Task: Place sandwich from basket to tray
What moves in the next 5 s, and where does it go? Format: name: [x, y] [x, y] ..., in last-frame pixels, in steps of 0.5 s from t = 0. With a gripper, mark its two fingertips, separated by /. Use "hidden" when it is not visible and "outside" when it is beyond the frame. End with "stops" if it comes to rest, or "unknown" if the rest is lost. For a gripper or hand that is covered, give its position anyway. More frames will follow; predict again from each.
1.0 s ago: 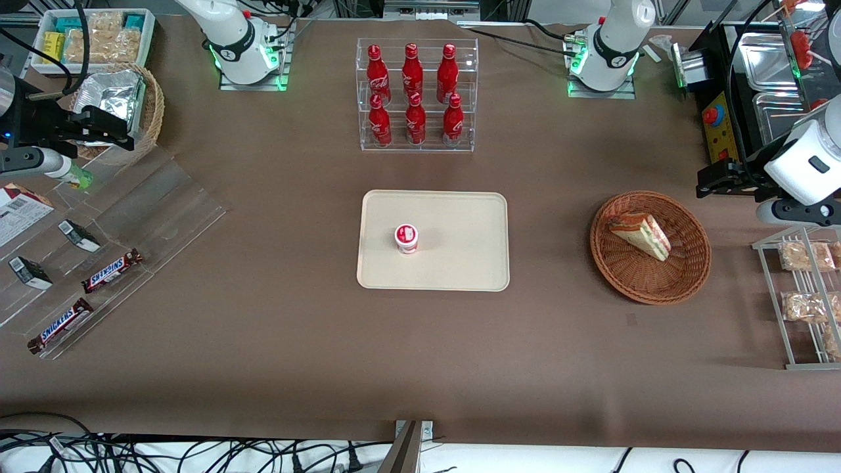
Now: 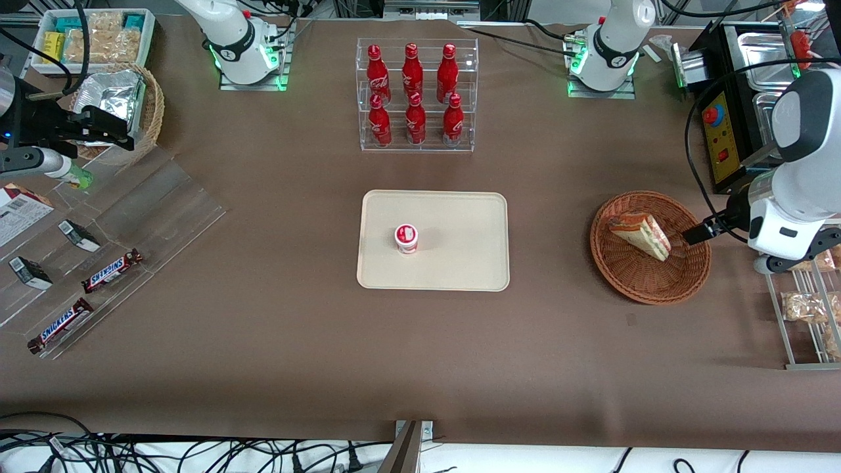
wrapped triangular sandwich: [641, 235] [641, 235] [641, 235] [641, 235] [642, 237] [642, 239] [655, 238] [669, 235] [614, 228] [548, 226] [486, 226]
gripper: [687, 236]/[726, 216] [669, 250]/[697, 223] [648, 245]/[669, 220] [640, 243]/[659, 218] [634, 245]/[651, 220] [635, 241]/[643, 230] [645, 236]/[652, 228] [666, 226]/[673, 221] [619, 219]/[627, 216] [532, 204]/[541, 203] [478, 209]/[486, 210]

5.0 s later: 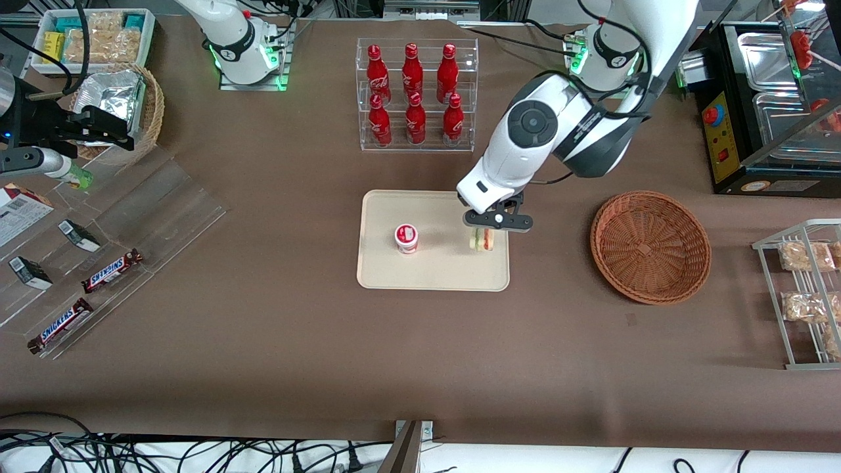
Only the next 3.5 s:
gripper: [477, 210]/[485, 211] [470, 221]/[477, 222] [466, 222]/[473, 222] [454, 223]/[483, 224] [469, 236]/[508, 228] [529, 219]/[572, 200] [581, 219]/[626, 199] [657, 207]/[705, 196]

